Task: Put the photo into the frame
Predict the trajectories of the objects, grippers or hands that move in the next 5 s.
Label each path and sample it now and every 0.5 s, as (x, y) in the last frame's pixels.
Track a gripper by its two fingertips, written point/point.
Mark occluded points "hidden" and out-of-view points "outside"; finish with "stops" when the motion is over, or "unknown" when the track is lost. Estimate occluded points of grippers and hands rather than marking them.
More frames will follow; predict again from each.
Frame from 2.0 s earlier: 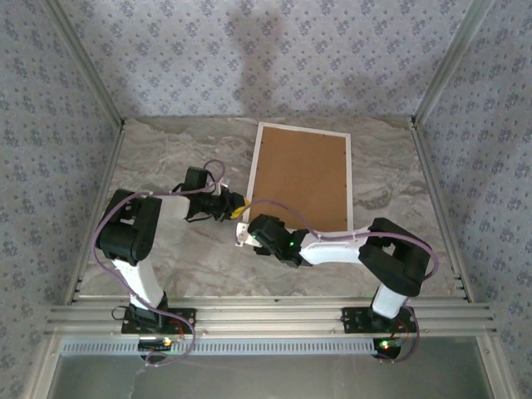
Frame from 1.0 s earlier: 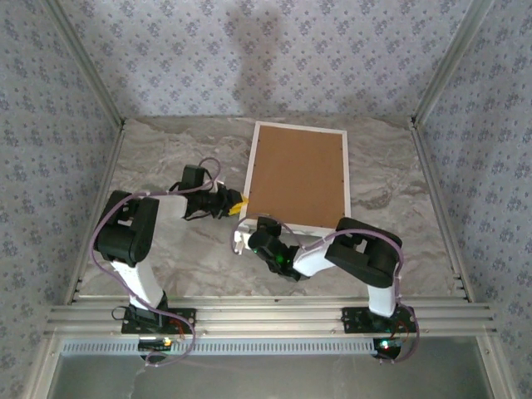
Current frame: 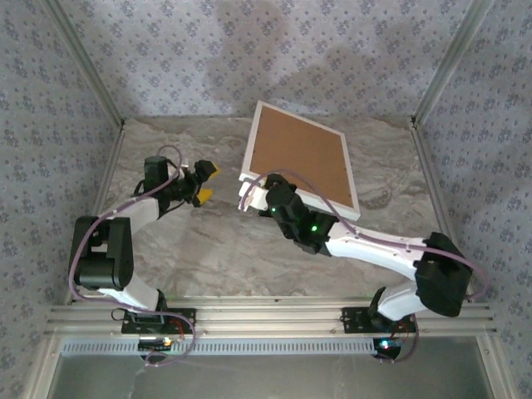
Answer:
white picture frame with photo: (302, 157) (318, 147) (335, 136) (344, 137) (345, 147) (340, 159) (322, 165) (295, 165) (283, 194) (274, 217) (274, 217)
robot's left gripper: (212, 191)/(219, 171) (212, 190)/(219, 170) (213, 192)/(219, 171) (214, 192)/(219, 171) (214, 193)/(220, 172) (224, 190)/(230, 169) (240, 191)/(253, 175) (227, 192)/(243, 177) (213, 194)/(229, 178) (202, 194)/(219, 178) (197, 200)/(216, 185)
robot's right gripper: (262, 183)/(266, 176) (289, 154)/(296, 147) (346, 136)/(355, 133) (373, 161)/(379, 163) (378, 186)/(382, 190) (370, 203)/(373, 208) (357, 210)/(360, 216) (342, 197)/(346, 202) (335, 196)/(341, 199) (338, 197)/(343, 198) (340, 184)/(353, 188)

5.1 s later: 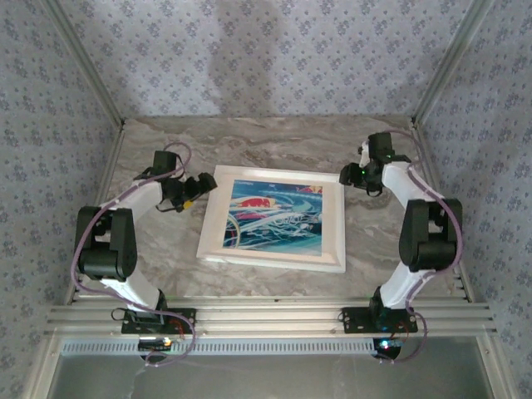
white picture frame with photo: (274, 217) (274, 217) (273, 215) (273, 201) (272, 192) (272, 187) stops
robot's left gripper: (194, 202)/(214, 188) (196, 212)/(217, 203) (204, 213)/(214, 210) (206, 205)/(211, 204) (207, 190)/(212, 189) (201, 192)/(219, 187) (161, 188)/(188, 180) (146, 197)/(174, 191) (141, 189)/(168, 184) (140, 195)/(169, 190) (146, 193)/(174, 189)
robot's right gripper: (343, 180)/(357, 184) (336, 215)/(350, 217) (337, 216)/(342, 218) (333, 196)/(337, 196) (331, 179)/(334, 180) (332, 174)/(341, 176) (366, 192)/(378, 195) (362, 182)/(380, 184) (355, 182)/(383, 185) (359, 183)/(387, 186) (362, 191)/(391, 195)

